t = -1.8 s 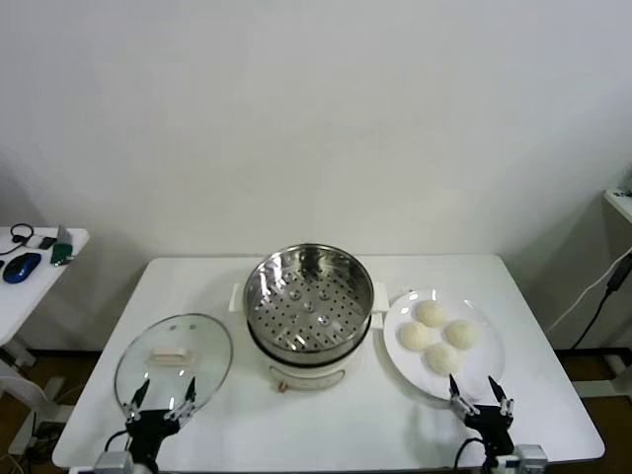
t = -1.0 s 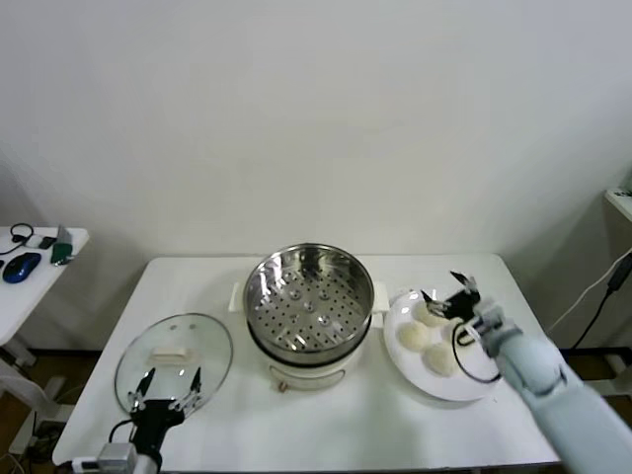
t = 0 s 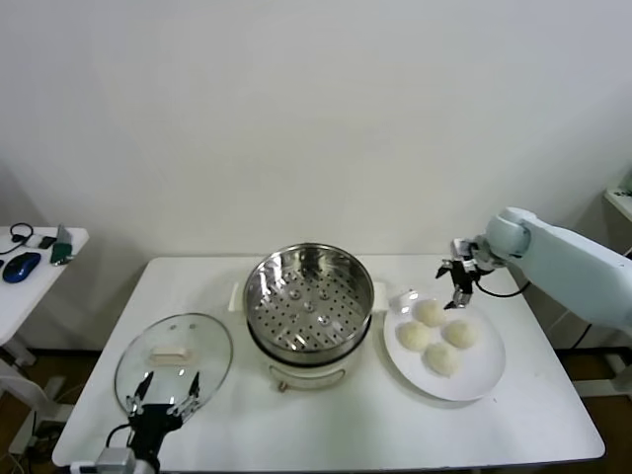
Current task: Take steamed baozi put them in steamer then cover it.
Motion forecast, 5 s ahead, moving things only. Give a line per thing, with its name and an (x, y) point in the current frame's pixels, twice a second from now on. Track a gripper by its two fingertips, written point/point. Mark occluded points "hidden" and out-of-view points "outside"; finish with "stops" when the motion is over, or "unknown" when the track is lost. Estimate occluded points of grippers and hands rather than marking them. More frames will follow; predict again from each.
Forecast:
white baozi: (430, 313) (429, 312) (428, 311) (423, 291) (367, 241) (326, 249) (314, 274) (311, 279) stops
robot's left gripper: (152, 375)/(197, 374) (155, 377)/(199, 376) (158, 377)/(202, 377) (162, 377)/(205, 378) (164, 375)/(208, 376) (166, 371)/(210, 373) (169, 374)/(212, 376) (171, 374)/(214, 376) (175, 373)/(218, 376) (172, 370)/(215, 372) (168, 373)/(211, 375)
robot's right gripper: (438, 285)/(445, 316) (436, 298)/(443, 327) (431, 301)/(436, 325) (419, 266)/(427, 289) (343, 212)/(366, 232) (309, 253)/(338, 262) (304, 274)/(331, 280) (299, 257)/(333, 268) (385, 226)/(413, 254) (429, 286)/(441, 321) (420, 312)/(426, 345)

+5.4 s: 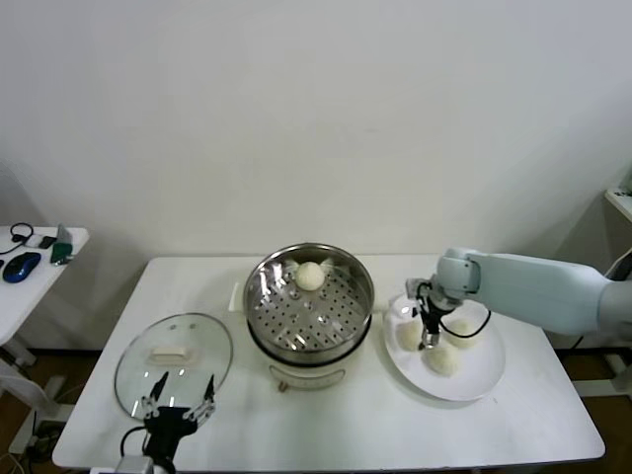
white baozi: (413, 336) (412, 335) (368, 277) (323, 242) (285, 287) (282, 302) stops
robot's left gripper: (167, 374)/(211, 377) (167, 372)/(211, 375) (167, 369)/(211, 372) (165, 366)/(210, 369) (165, 366)/(209, 368) (168, 365)/(212, 367) stops
robot's right gripper: (416, 319)/(421, 351) (415, 321)/(419, 344) (403, 239)/(408, 264) (310, 240)/(317, 267) (287, 281)/(294, 307) (280, 292)/(287, 317) (290, 274)/(299, 308) (383, 257)/(396, 293) (444, 311)/(457, 349) (443, 337)/(453, 373) (442, 345)/(450, 377)

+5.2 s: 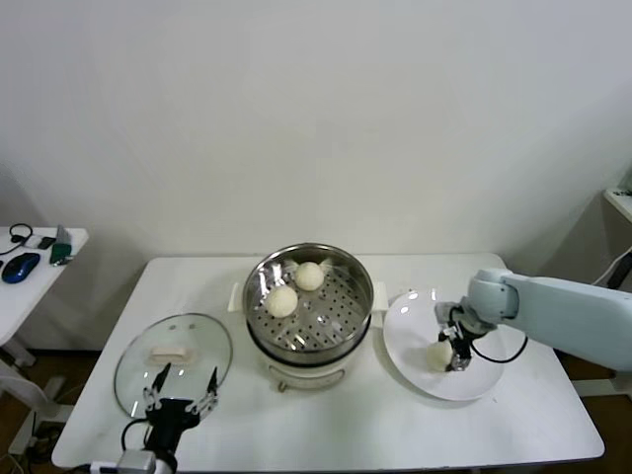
white baozi: (440, 356) (390, 289) (340, 277) (309, 328) (307, 334) stops
white baozi: hidden hidden (461, 334) (461, 334) (461, 334) (461, 334) (461, 334) (461, 334) (460, 334) (459, 333) (446, 293)
robot's right gripper: (442, 342)/(449, 370) (411, 253)/(424, 279) (314, 275)/(343, 293) (294, 330)/(327, 337) (293, 334)/(327, 339) (333, 268)/(370, 284) (438, 253)/(461, 285) (466, 299)/(480, 332) (465, 315)/(475, 347) (462, 321)/(470, 349) (447, 285)/(454, 312)

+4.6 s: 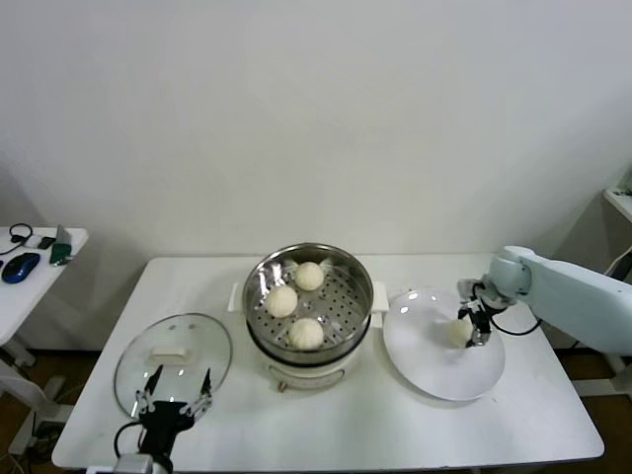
white baozi: (459, 333) (430, 283) (360, 245) (351, 271) (341, 296) (339, 301) stops
robot's left gripper: (162, 368)/(207, 370) (164, 365)/(210, 368) (164, 365)/(210, 368) (160, 364)/(206, 367) (160, 360)/(207, 363) (159, 356)/(205, 360) (158, 354)/(205, 358) (158, 345)/(204, 349) (149, 331)/(197, 337) (117, 326)/(163, 340) (142, 333)/(164, 353)
robot's right gripper: (461, 321)/(469, 348) (436, 265)/(443, 292) (352, 237)/(362, 268) (343, 273)/(354, 302) (341, 288)/(351, 317) (336, 258)/(344, 293) (337, 193)/(327, 226) (407, 186)/(379, 209) (461, 247)/(426, 260) (472, 324)/(435, 330) (470, 358)/(432, 362)

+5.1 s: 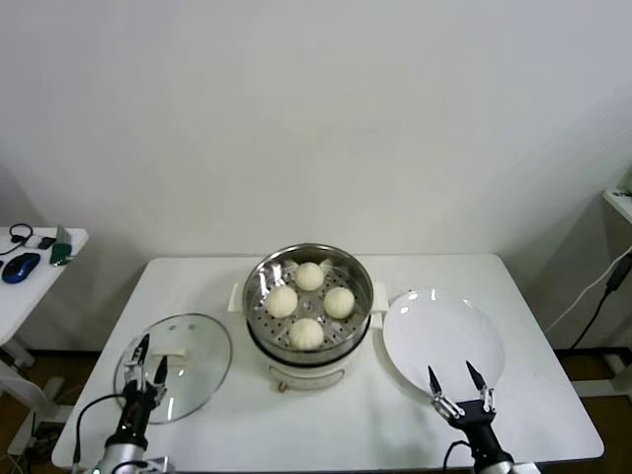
glass lid with white handle: (174, 367) (174, 367) (174, 367) (172, 367) (165, 366) (155, 326) (175, 289) (245, 279) (295, 284) (305, 293) (309, 297)
robot's left gripper: (146, 335)/(165, 355) (152, 342)/(164, 363) (150, 336)/(161, 357) (156, 334)/(164, 351) (158, 340)/(160, 343) (136, 318)/(138, 320) (137, 259)/(139, 261) (214, 246)/(216, 249) (282, 245)/(283, 247) (300, 256)/(301, 259) (296, 263)/(296, 265)
robot's right gripper: (470, 361)/(432, 365) (469, 368)/(430, 372) (466, 373)/(427, 376) (460, 373)/(421, 378) (454, 369)/(415, 375) (455, 365)/(415, 370) (451, 362)/(412, 368) (453, 357)/(414, 362) stops

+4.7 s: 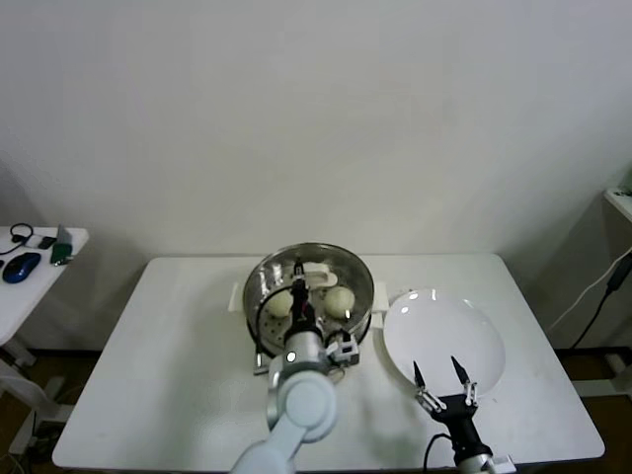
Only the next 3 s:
robot's left gripper: (298, 260)/(298, 262) (296, 263)/(297, 266) (294, 265)/(294, 268) (297, 255)/(302, 274) (268, 258)/(287, 286) (181, 272)/(221, 290) (155, 321)/(198, 326)
robot's right gripper: (455, 358)/(416, 362) (453, 360)/(415, 364) (453, 362)/(415, 366) (454, 363)/(416, 366) (459, 360)/(421, 363) (468, 350)/(429, 352) (477, 350)/(438, 351)

